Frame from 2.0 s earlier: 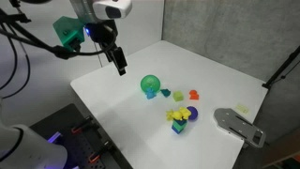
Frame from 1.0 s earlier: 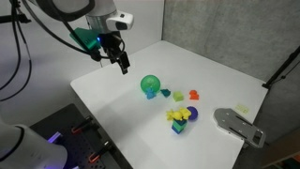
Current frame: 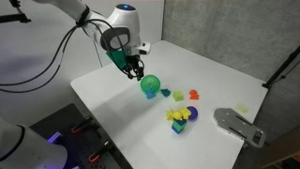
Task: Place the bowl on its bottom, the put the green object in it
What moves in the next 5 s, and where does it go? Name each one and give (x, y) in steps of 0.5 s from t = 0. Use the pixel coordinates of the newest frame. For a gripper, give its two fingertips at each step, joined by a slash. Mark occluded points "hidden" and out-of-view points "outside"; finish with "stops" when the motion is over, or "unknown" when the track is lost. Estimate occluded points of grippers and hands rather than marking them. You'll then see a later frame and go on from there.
green translucent bowl: (150, 84) (150, 84) (150, 84) (150, 84) (151, 84) (152, 83) (154, 84) (149, 86) (140, 88) (133, 89) (126, 90)
light blue toy animal: (150, 93) (150, 93) (150, 93) (150, 93) (151, 94) (152, 99) stops
gripper: (139, 80)/(131, 71) (140, 78)/(133, 70) (144, 79)/(138, 72) (148, 80)/(142, 73) (147, 80)/(142, 75) (148, 78)/(147, 77) (149, 81)/(149, 80) (143, 83)/(143, 83) (133, 85)/(132, 85) (120, 84)/(120, 84) (113, 84)/(113, 84)

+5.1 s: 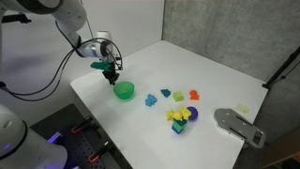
gripper: (114, 84)/(112, 84) (115, 83)/(107, 81) (122, 75)/(112, 72) (136, 79)/(128, 74) (146, 85)/(138, 79) (149, 87)/(141, 80) (156, 94)/(149, 87) (155, 98)/(146, 92) (155, 99)/(145, 94) (155, 101)/(144, 96) (154, 101)/(146, 98)

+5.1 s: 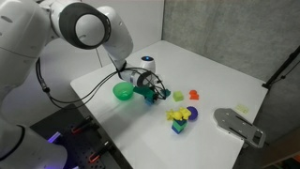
light blue toy animal: (150, 100) (152, 97) (149, 87) (141, 82) (130, 82) (123, 86) (124, 95) stops
gripper: (154, 101)/(146, 99) (154, 100)/(149, 98) (151, 88)/(148, 87) (142, 83)/(140, 82) (130, 84)/(127, 82) (125, 84)/(119, 81) (126, 83)/(117, 76) (137, 78)/(128, 71) (153, 77)/(143, 70) (154, 72)/(143, 65) (149, 64)/(137, 56)

